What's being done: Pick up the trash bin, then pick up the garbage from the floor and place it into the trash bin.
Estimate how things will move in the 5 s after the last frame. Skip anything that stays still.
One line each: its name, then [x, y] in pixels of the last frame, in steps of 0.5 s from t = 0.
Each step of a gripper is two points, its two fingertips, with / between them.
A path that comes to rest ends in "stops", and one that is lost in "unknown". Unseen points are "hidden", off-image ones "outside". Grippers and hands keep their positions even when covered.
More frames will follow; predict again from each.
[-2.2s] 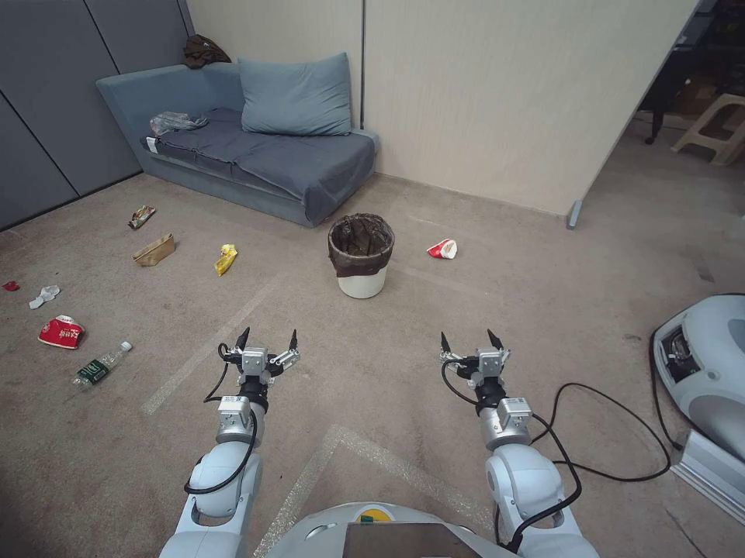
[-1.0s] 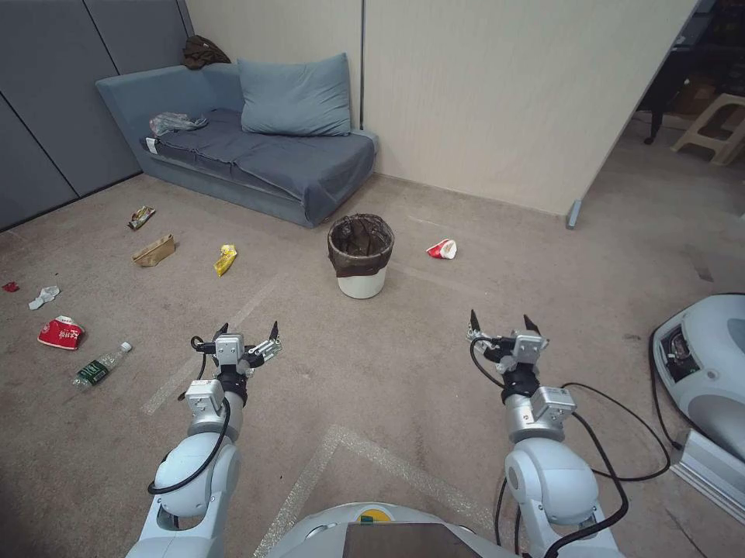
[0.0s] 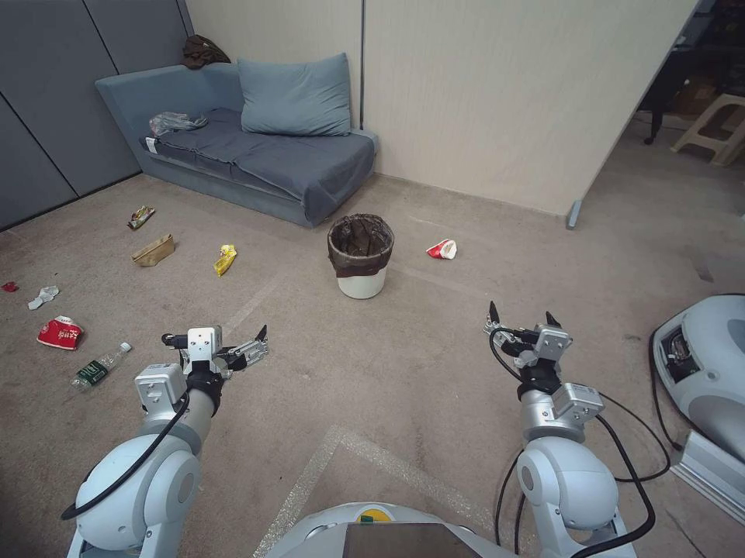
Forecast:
white trash bin with dark liner: [361, 256] [361, 264] [361, 272] [363, 298] [365, 332] [365, 375] stops
crushed red paper cup: [442, 249] [445, 256] [447, 263] [455, 282] [465, 310] [475, 343] stops
yellow snack wrapper: [226, 259] [222, 267] [219, 274] [208, 295] [193, 325] [176, 360] stops
robot's left gripper: [215, 329]/[268, 325] [219, 331]/[271, 327] [218, 332]/[271, 329] [217, 334]/[270, 331] [218, 334]/[270, 331] [218, 333]/[270, 330] [239, 313]/[288, 316] [286, 337]/[329, 337] [305, 359]/[346, 358] [306, 365]/[345, 363] [304, 373]/[342, 367]
robot's right gripper: [547, 313]/[494, 302] [540, 314]/[488, 303] [539, 313]/[487, 303] [537, 313]/[486, 302] [536, 313]/[485, 303] [538, 315]/[487, 304] [540, 320]/[488, 308] [543, 324]/[491, 312] [540, 327]/[489, 315] stops

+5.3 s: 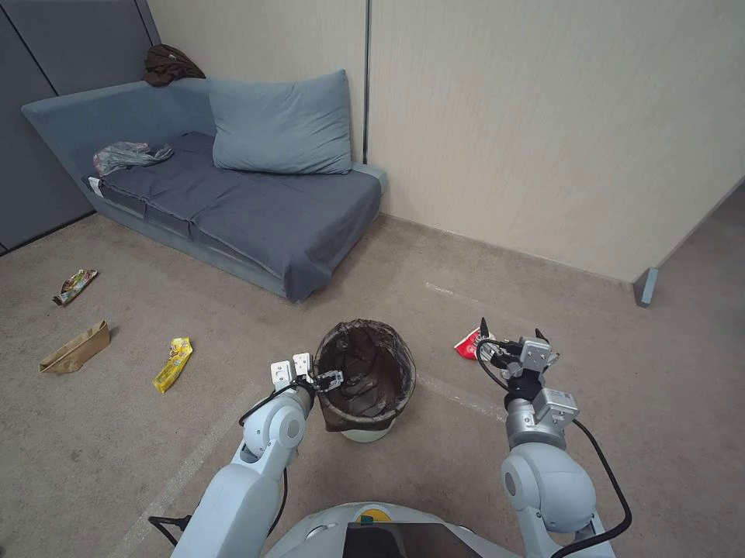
white trash bin with dark liner: [364, 379] [364, 379] [362, 381] [357, 370] [356, 340] [354, 346] [352, 342] [355, 345] [352, 346] [349, 344] [339, 344]
crushed red paper cup: [475, 345] [475, 345] [475, 345] [475, 345] [475, 345] [475, 345] [475, 345] [475, 346] [477, 352] [482, 362] [482, 362]
yellow snack wrapper: [173, 364] [173, 364] [173, 364] [173, 364] [173, 364] [173, 364] [173, 364] [173, 365] [169, 372] [164, 384] [164, 384]
robot's left gripper: [307, 377]/[344, 370] [317, 378]/[340, 373] [324, 373]/[327, 372] [316, 355]/[316, 355] [309, 305]/[309, 305] [307, 310]/[307, 310] [303, 304]/[303, 304] [305, 308]/[306, 308] [304, 310]/[304, 310] [301, 308]/[301, 308] [290, 309]/[290, 309]
robot's right gripper: [536, 329]/[485, 318] [535, 330]/[484, 318] [536, 330]/[485, 318] [536, 331]/[485, 319] [538, 329]/[487, 318] [537, 329]/[485, 317] [536, 327]/[484, 317] [535, 327]/[483, 317] [533, 325]/[482, 316] [535, 324]/[484, 314] [513, 320]/[470, 307]

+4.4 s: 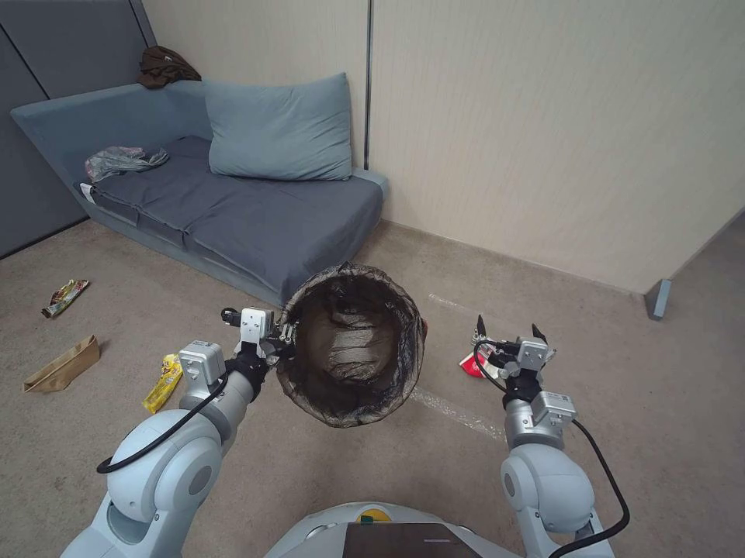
white trash bin with dark liner: [350, 344] [341, 344] [337, 345] stops
robot's left gripper: [302, 308]/[302, 308] [294, 307]/[294, 307] [282, 314]/[282, 314] stops
robot's right gripper: [533, 324]/[482, 314] [523, 323]/[476, 312] [475, 337]/[443, 318] [500, 356]/[466, 338] [500, 358]/[467, 340] [501, 350]/[469, 334] [506, 354]/[474, 338] [504, 370]/[473, 353] [496, 370]/[476, 359] [488, 365]/[484, 363] [488, 365]/[488, 365]

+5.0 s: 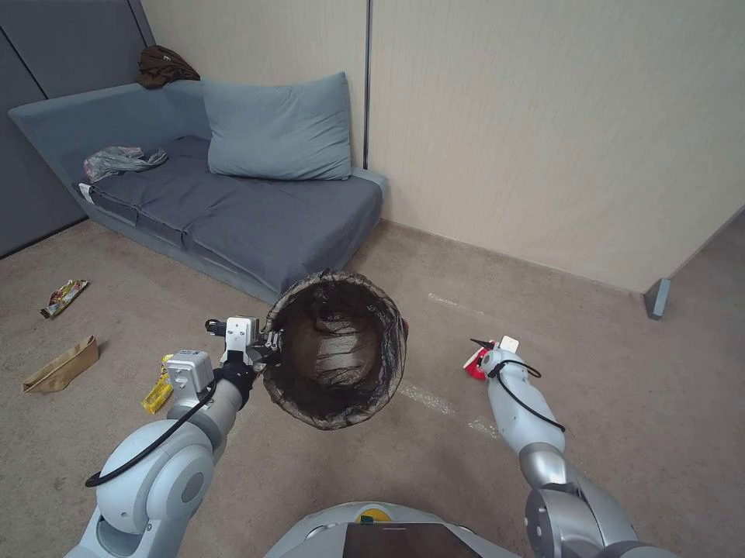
white trash bin with dark liner: [335, 350] [336, 350] [339, 352] [335, 359] [325, 365] [325, 363] stops
crushed red paper cup: [483, 363] [496, 297] [475, 246] [396, 270] [341, 313] [335, 325] [333, 328] [326, 351] [320, 374] [319, 382] [316, 382]
robot's right gripper: [488, 365]/[488, 365] [495, 340]/[495, 340] [486, 241]/[486, 241] [389, 282]/[389, 282] [344, 328]/[344, 328] [351, 331]/[341, 337] [363, 312]/[331, 331] [377, 293]/[338, 317] [409, 264]/[367, 286] [565, 245]/[507, 247] [577, 272]/[518, 266]

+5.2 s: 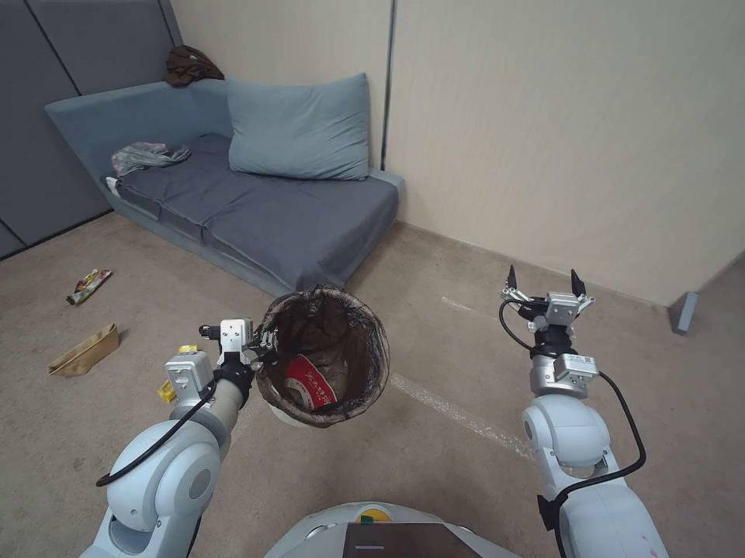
yellow snack wrapper: [179, 373] [208, 358] [237, 344] [272, 330] [309, 320] [348, 312] [387, 313] [419, 316] [425, 320] [426, 323] [433, 353]
robot's right gripper: [577, 270]/[517, 264] [572, 271]/[513, 265] [571, 274]/[513, 268] [569, 276]/[511, 271] [566, 278]/[509, 272] [564, 280]/[507, 274] [562, 281]/[505, 276] stops

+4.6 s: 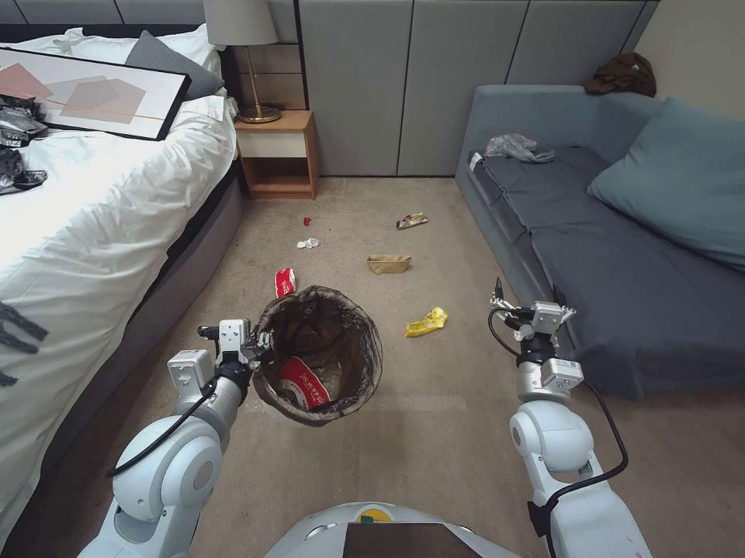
yellow snack wrapper: [426, 323] [435, 360] [442, 396] [446, 423] [446, 423] [446, 423] [446, 423] [445, 423] [447, 428] [451, 429] [461, 394]
robot's right gripper: [557, 284]/[503, 277] [557, 285]/[503, 277] [557, 284]/[503, 278] [521, 340]/[477, 327] [479, 390]/[442, 373] [467, 417]/[436, 392] [473, 437]/[442, 410] [465, 439]/[435, 413] [464, 440]/[442, 421] [455, 432]/[448, 427] [456, 402]/[456, 402]

